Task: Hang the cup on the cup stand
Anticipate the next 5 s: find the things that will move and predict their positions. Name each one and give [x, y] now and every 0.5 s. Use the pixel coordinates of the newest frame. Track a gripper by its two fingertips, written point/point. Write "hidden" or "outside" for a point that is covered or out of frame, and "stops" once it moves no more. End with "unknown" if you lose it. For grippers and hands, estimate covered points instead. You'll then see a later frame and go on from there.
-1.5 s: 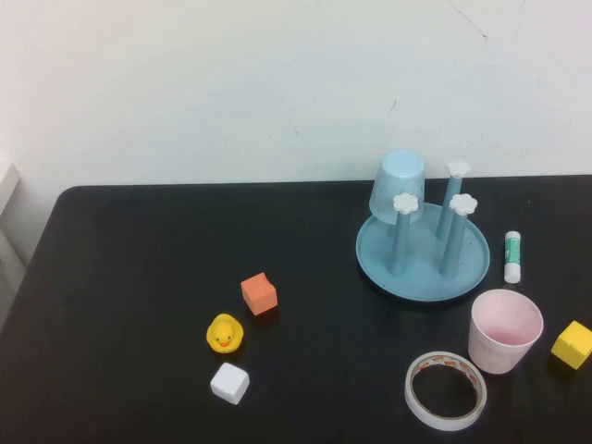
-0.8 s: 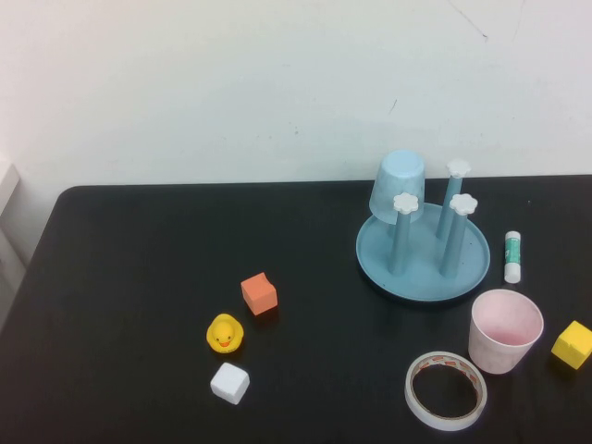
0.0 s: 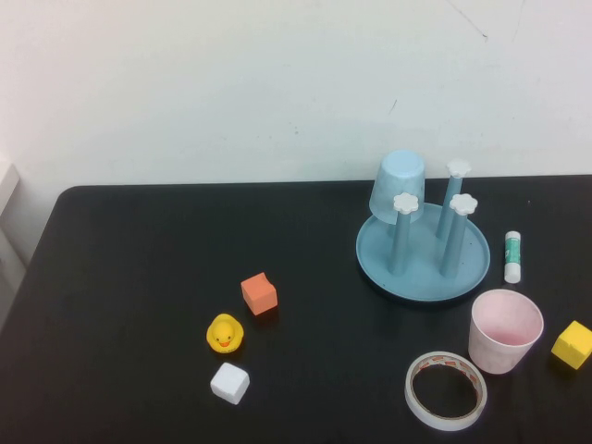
pink plastic cup: [505, 331] [505, 331] [505, 331] [505, 331] [505, 331] [505, 331] [505, 331] [505, 331] [505, 332] [506, 332] [495, 301]
robot's right gripper: outside outside outside outside outside outside outside outside [559, 315]/[577, 307] [521, 325]/[545, 307] [526, 337]/[531, 334]

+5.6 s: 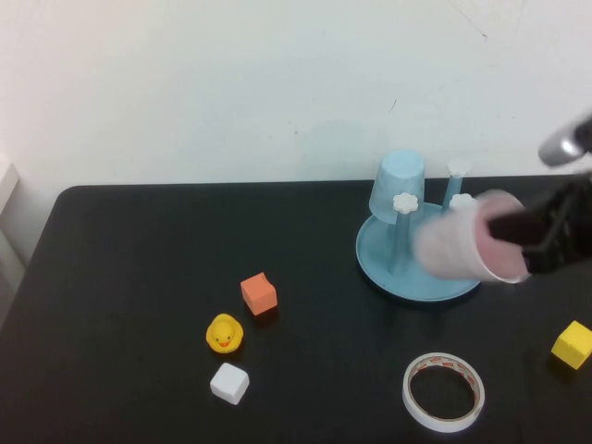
pink plastic cup: [473, 238] [229, 252] [44, 299] [7, 361] [4, 361] hidden hidden [43, 141] [183, 38] [386, 43] [482, 108]
robot's left gripper: outside [2, 356]/outside [3, 356]/outside outside outside outside outside outside/[51, 164] outside outside/[450, 25] [473, 78]/[515, 106]
robot's right gripper: [490, 232]/[491, 231] [248, 200]/[249, 198] [39, 244]/[41, 241] outside outside [55, 228]/[87, 179] [353, 366]/[371, 329] [584, 337]/[584, 337] [541, 402]/[541, 402] outside outside

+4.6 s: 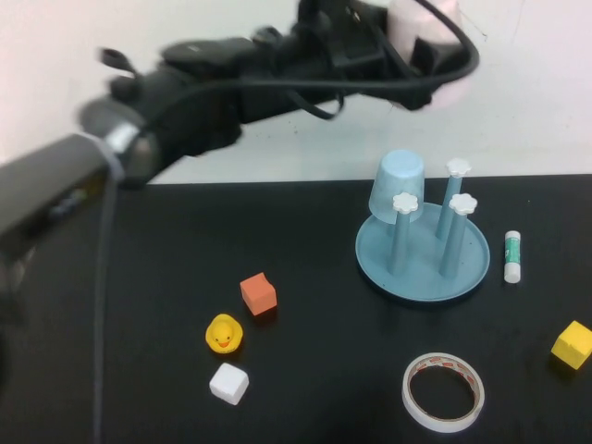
pink plastic cup: [427, 50] [496, 122] [494, 132] [475, 126] [475, 128] [475, 130] [475, 132] [477, 114] [464, 157] [460, 185] [458, 189]
robot's left gripper: [415, 25]/[462, 49] [491, 89]/[531, 123] [478, 124]/[513, 159] [463, 109]/[507, 131] [459, 130]/[501, 152] [459, 130]/[501, 153] [465, 112]/[508, 134] [466, 90]/[511, 111] [444, 129]/[489, 145] [445, 128]/[492, 141] outside

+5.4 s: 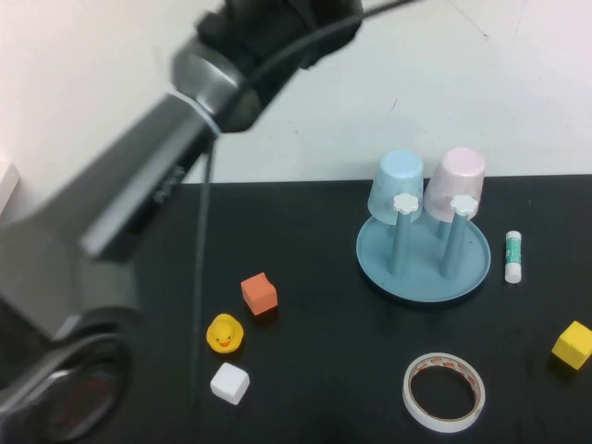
robot's left gripper: outside outside outside [97, 88]/[98, 88] [121, 270]/[122, 270] [121, 309]/[121, 309] [87, 294]/[87, 294] outside outside outside outside
robot's right gripper: outside [555, 416]/[555, 416] outside outside outside outside stops

